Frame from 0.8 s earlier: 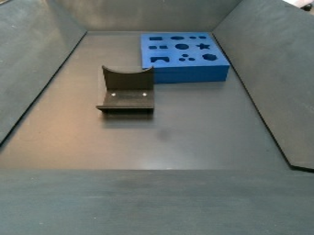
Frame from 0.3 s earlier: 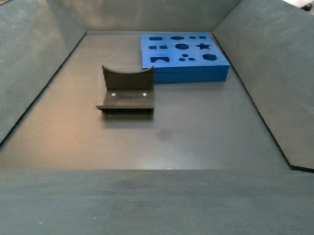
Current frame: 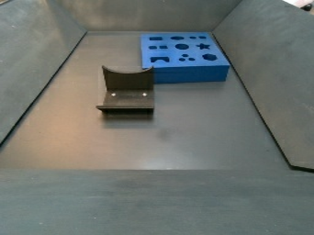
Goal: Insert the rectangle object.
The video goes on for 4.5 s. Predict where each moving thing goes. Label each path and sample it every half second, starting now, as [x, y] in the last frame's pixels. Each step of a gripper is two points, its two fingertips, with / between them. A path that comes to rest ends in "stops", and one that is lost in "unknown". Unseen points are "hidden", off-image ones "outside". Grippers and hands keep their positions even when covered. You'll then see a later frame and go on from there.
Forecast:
light blue rectangular peg: hidden hidden hidden [166, 1] [159, 4] [157, 8] [155, 12] [156, 18] [156, 25] [157, 30]
robot gripper: outside outside outside outside outside outside outside outside [155, 11]/[156, 7] [156, 19]/[156, 14]

